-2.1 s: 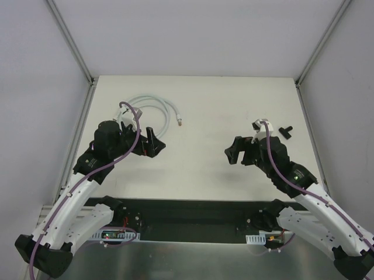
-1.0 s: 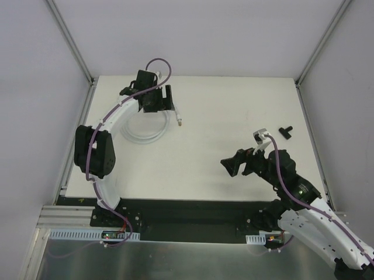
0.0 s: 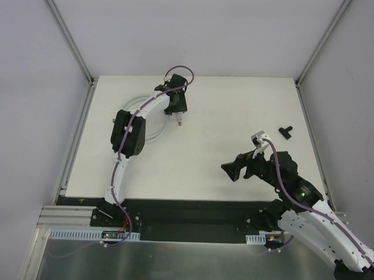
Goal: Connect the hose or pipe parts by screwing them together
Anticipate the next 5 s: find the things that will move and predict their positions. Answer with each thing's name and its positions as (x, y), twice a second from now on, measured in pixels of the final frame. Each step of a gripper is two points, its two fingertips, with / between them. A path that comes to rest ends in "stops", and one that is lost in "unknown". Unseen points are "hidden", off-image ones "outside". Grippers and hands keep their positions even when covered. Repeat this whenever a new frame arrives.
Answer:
robot's left gripper: (170, 112)/(181, 111) (173, 116)/(181, 116) (176, 130)/(181, 131) (173, 136)/(184, 137) (174, 131)/(183, 132) (176, 137)/(182, 137) (178, 144)/(192, 145) (139, 130)/(158, 124) (134, 149)/(153, 142) stops
robot's right gripper: (222, 165)/(238, 156) (222, 165)/(238, 156) (222, 165)/(237, 157) (221, 166)/(237, 160) (223, 167)/(238, 160) (223, 168)/(238, 161) (221, 162)/(237, 157) (197, 144)/(216, 143) (177, 135)/(194, 135) (174, 136)/(189, 136) (176, 138)/(188, 138)

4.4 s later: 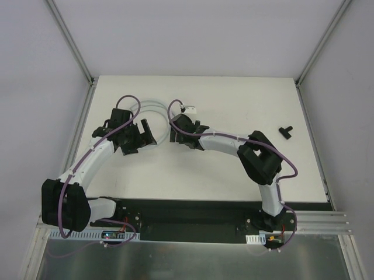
coiled white hose: (148, 123) (148, 123) (148, 123) (149, 124) (149, 130) (150, 136) (151, 139) (152, 142) (152, 144) stops
robot's left gripper: (135, 149)/(154, 142) (135, 148)/(154, 142) (135, 148)/(154, 142) (135, 147)/(154, 141) (144, 144)/(160, 139) (171, 134)/(181, 127) (173, 120)/(180, 134) (194, 124)/(194, 142) (203, 119)/(202, 133) (205, 120)/(204, 132) (206, 121)/(205, 131)
robot's right gripper: (175, 136)/(190, 137) (175, 137)/(188, 138) (177, 139)/(187, 139) (178, 139)/(183, 139) (187, 135)/(191, 134) (195, 139)/(198, 136) (197, 135)/(200, 131) (201, 135)/(204, 131) (203, 131)/(206, 128) stops

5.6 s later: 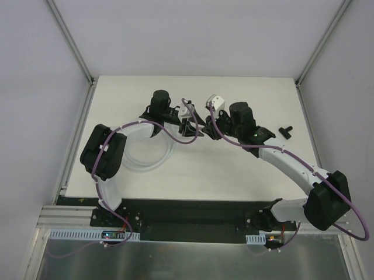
black T-shaped connector: (286, 132) (286, 132) (286, 132) (286, 132) (286, 132) (286, 132) (286, 132) (286, 132) (283, 132) (268, 130) (250, 138)
robot's left gripper: (207, 121)/(206, 131) (209, 120)/(207, 131) (209, 121)/(207, 131) (210, 125)/(209, 127) (205, 113)/(205, 115) (195, 115)/(196, 117) (194, 128)/(194, 131) (195, 130)/(196, 133) (194, 131)/(195, 133) (197, 135)/(198, 138) (198, 136)/(198, 139)
robot's right gripper: (203, 129)/(206, 126) (204, 129)/(207, 126) (204, 129)/(207, 126) (205, 126)/(208, 124) (212, 121)/(228, 111) (261, 115)/(280, 117) (276, 127)/(296, 132) (280, 122)/(298, 129) (273, 125)/(289, 132) (254, 125)/(267, 126) (241, 130)/(255, 128)

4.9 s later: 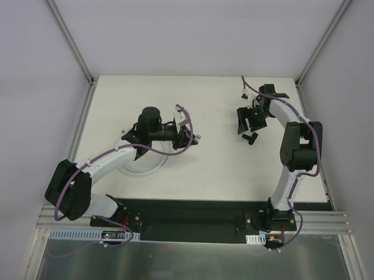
coiled white hose: (150, 151) (150, 152) (151, 153) (151, 153) (151, 153) (153, 154) (154, 155) stops
black T-shaped connector: (250, 138) (250, 138) (250, 138) (250, 138) (247, 138) (235, 120) (223, 122) (219, 135) (217, 142) stops
robot's left gripper: (197, 136)/(198, 139) (199, 137)/(200, 140) (201, 139)/(202, 142) (203, 142)/(203, 145) (203, 142)/(203, 145) (204, 142)/(205, 144) (209, 147)/(209, 149) (212, 151)/(211, 153) (213, 150)/(213, 152) (214, 148)/(213, 150) (213, 145)/(212, 147)
robot's right gripper: (240, 133)/(252, 131) (253, 124)/(268, 130) (253, 131)/(265, 138) (251, 134)/(262, 140) (250, 136)/(255, 138) (234, 105)/(239, 103) (217, 121)/(221, 116) (215, 135)/(218, 129) (215, 141)/(217, 136) stops

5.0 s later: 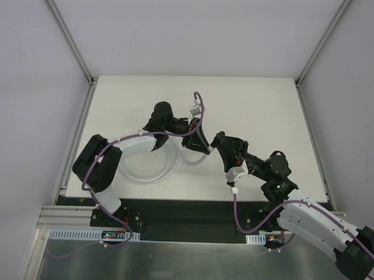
coiled white hose: (156, 157) (156, 157) (156, 157) (157, 157) (157, 157) (158, 154) (160, 148) (164, 140) (168, 135) (169, 133) (170, 132)
robot's left gripper: (213, 145)/(212, 147) (212, 146)/(211, 147) (209, 143)/(210, 145) (207, 144)/(208, 146) (205, 145)/(207, 148) (202, 143)/(203, 145) (199, 143)/(201, 145) (197, 141)/(198, 143) stops

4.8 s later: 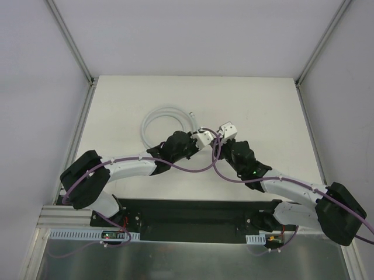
coiled white hose: (169, 132) (170, 132) (171, 132) (173, 131) (176, 131) (181, 129) (186, 127) (192, 125) stops
black T-shaped connector: (214, 143) (215, 144) (215, 145) (214, 149) (211, 149) (211, 144) (211, 136) (211, 129) (212, 118) (211, 114) (211, 114)
robot's left gripper: (195, 138)/(197, 141) (196, 138)/(197, 141) (197, 140)/(198, 144) (197, 142)/(198, 146) (197, 140)/(197, 143) (195, 138)/(195, 141) (193, 137)/(193, 139) (203, 142)/(204, 142) (198, 131)/(199, 132) (188, 102)/(196, 111) (200, 105)/(204, 116)
robot's right gripper: (209, 142)/(214, 140) (209, 143)/(214, 140) (211, 143)/(215, 142) (210, 149)/(214, 147) (210, 147)/(214, 146) (208, 147)/(211, 147) (201, 146)/(203, 146) (201, 144)/(201, 144) (209, 138)/(211, 138) (218, 117)/(229, 118) (224, 118)/(237, 120)

